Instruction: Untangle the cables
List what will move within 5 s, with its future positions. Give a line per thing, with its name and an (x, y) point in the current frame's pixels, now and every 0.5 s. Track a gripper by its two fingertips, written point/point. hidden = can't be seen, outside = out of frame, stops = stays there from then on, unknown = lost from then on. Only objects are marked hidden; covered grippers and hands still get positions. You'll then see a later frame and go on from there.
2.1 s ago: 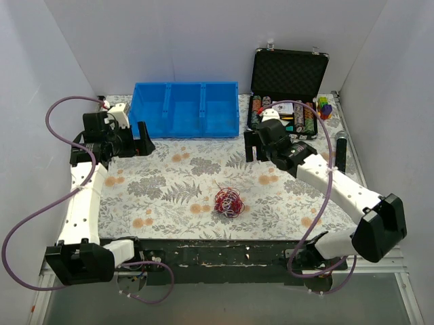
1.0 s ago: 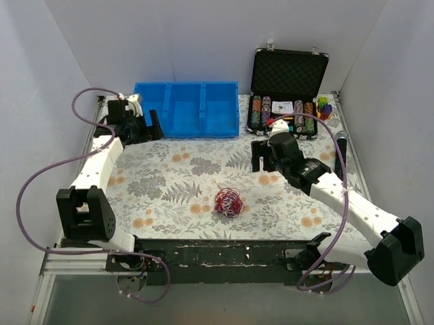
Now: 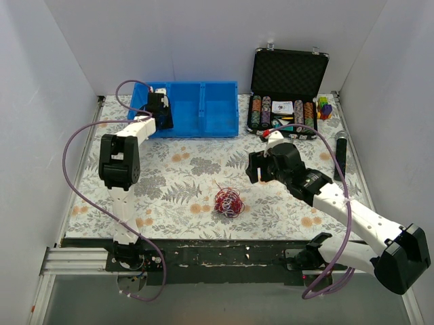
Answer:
blue three-compartment bin: (184, 110) (183, 128) (186, 150) (190, 153) stops
tangle of red, white and purple wires: (229, 202) (229, 202) (229, 202) (228, 202) (229, 206) (233, 213) (237, 214) stops
single red wire: (229, 201) (229, 201) (229, 201) (228, 201) (228, 205) (233, 211) (237, 213) stops
robot's left gripper: (165, 126)/(170, 125) (163, 147)/(169, 147) (168, 166)/(174, 166) (168, 169)/(174, 169) (168, 169)/(181, 167) (166, 158)/(189, 163) (203, 173)/(215, 196) (217, 191)/(213, 217) (225, 192)/(220, 213) (222, 203)/(221, 204) (227, 190)/(227, 192)
robot's right gripper: (246, 170)/(263, 165) (239, 177)/(253, 171) (235, 190)/(249, 183) (229, 203)/(243, 195) (230, 205)/(231, 204) (245, 216)/(251, 213) (241, 213)/(257, 207) (244, 217)/(257, 214) (245, 220)/(254, 217) (244, 218)/(252, 215) (239, 217)/(253, 211)

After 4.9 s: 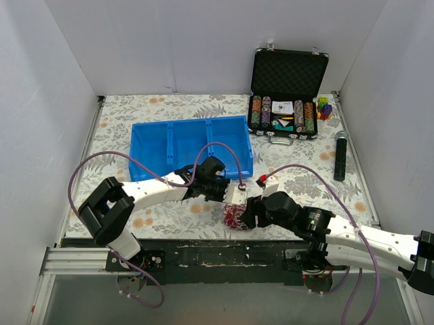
tangle of red, white and purple wires: (237, 215) (239, 213) (228, 205) (216, 191) (223, 192) (220, 190) (228, 193) (217, 205) (195, 203) (192, 202) (191, 202)
single red wire: (237, 213) (237, 206) (227, 187) (216, 172) (222, 174) (217, 170) (205, 151) (186, 157) (187, 169) stops
robot's left gripper: (225, 195)/(224, 196) (228, 164)/(228, 166) (215, 112)/(216, 113) (211, 105)/(213, 106) (213, 112)/(214, 114) (206, 101)/(208, 103) (150, 43)/(152, 45) (111, 33)/(115, 35) (176, 81)/(178, 83) (174, 82)/(176, 84) (169, 80)/(171, 82)
robot's right gripper: (240, 217)/(253, 212) (235, 208)/(251, 202) (233, 206)/(249, 200) (227, 206)/(243, 200) (221, 204)/(234, 197) (222, 199)/(222, 198) (241, 212)/(241, 212) (244, 212)/(251, 210) (222, 204)/(236, 197) (193, 206)/(205, 196) (188, 207)/(193, 203)

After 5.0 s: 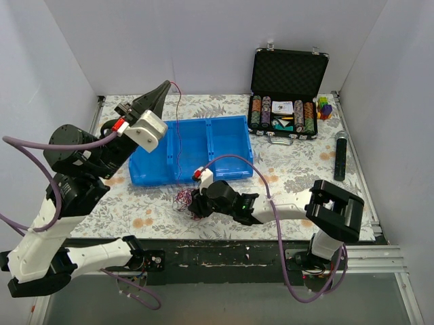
tangle of red, white and purple wires: (191, 202) (203, 207) (219, 212) (223, 215) (222, 218) stops
single red wire: (184, 169) (170, 154) (161, 142) (164, 150) (171, 166) (181, 169) (185, 162) (192, 163) (187, 163) (193, 166) (211, 190)
robot's left gripper: (169, 80)/(172, 82) (114, 40)/(117, 42) outside outside (91, 45)/(94, 47) (170, 57)/(172, 59) (156, 49)/(159, 51) (158, 55)/(160, 57) (157, 55)/(160, 57) (159, 68)/(161, 69) (200, 156)/(201, 158)
robot's right gripper: (188, 207)/(193, 203) (207, 213)/(207, 213) (230, 218)/(230, 218) (241, 220)/(241, 220) (239, 217)/(252, 213) (213, 193)/(228, 182) (194, 182)/(207, 171) (184, 187)/(194, 176) (183, 188)/(191, 179) (184, 178)/(184, 178) (200, 163)/(200, 163)

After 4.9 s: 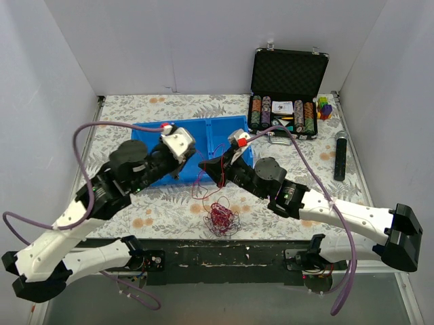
tangle of red, white and purple wires: (221, 219) (220, 219) (220, 219) (220, 219) (220, 219) (220, 219) (219, 219) (219, 218) (219, 217) (218, 213) (223, 209)
single red wire: (210, 189) (214, 194) (215, 194) (215, 194) (214, 195) (207, 203) (208, 204) (210, 204) (211, 204) (211, 201) (213, 189)
robot's left gripper: (195, 148)/(197, 150) (209, 177)/(210, 179) (207, 182)/(209, 185) (211, 183)/(216, 189) (209, 179)/(210, 180) (208, 162)/(209, 163) (196, 176)/(206, 192) (192, 202)/(196, 226) (197, 205)/(197, 207) (200, 190)/(201, 192) (203, 161)/(203, 163)
robot's right gripper: (199, 163)/(199, 163) (207, 170)/(207, 170) (208, 163)/(208, 163) (207, 164)/(207, 164) (205, 166)/(209, 163) (215, 188)/(227, 179) (219, 194)/(230, 186) (221, 198)/(232, 190) (222, 203)/(232, 196) (216, 213)/(225, 207) (230, 221)/(230, 221)

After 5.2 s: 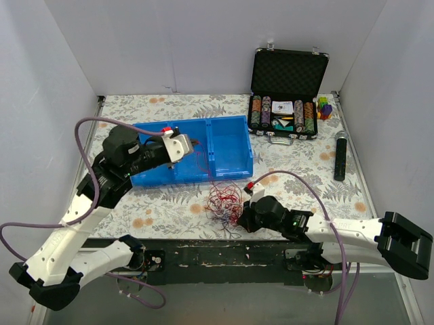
tangle of red, white and purple wires: (225, 207) (234, 207) (232, 210) stops
single red wire: (214, 183) (191, 144) (140, 97) (147, 101) (162, 106) (153, 115) (150, 126) (155, 131) (148, 133) (152, 144) (152, 148)
robot's left gripper: (198, 141)/(199, 142) (150, 65)/(152, 67) outside (102, 16)/(105, 17) (123, 28)/(125, 29) (116, 45)/(118, 46) (123, 65)/(125, 65) (131, 88)/(133, 89) (121, 83)/(123, 83) (128, 99)/(129, 99) (125, 115)/(126, 115)
robot's right gripper: (237, 221)/(237, 221) (247, 223)/(247, 223) (248, 223)/(248, 223) stops

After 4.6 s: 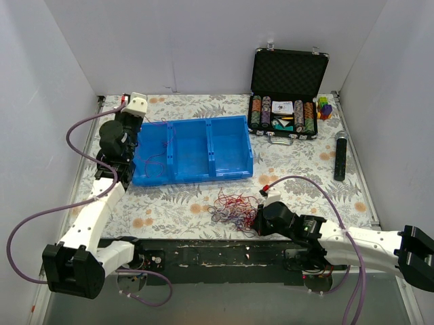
single red wire: (153, 146) (152, 148) (151, 150) (153, 152) (155, 153) (155, 155) (154, 156) (153, 152) stops
robot's left gripper: (129, 102)/(131, 102) (125, 117)/(127, 117) (116, 128)/(118, 129) (126, 130)/(127, 130) (151, 128)/(152, 128) (153, 139)/(154, 140) (144, 143)/(160, 147) (164, 123)/(180, 135) (210, 179)/(219, 191) (221, 186)/(231, 196) (223, 194)/(223, 195)

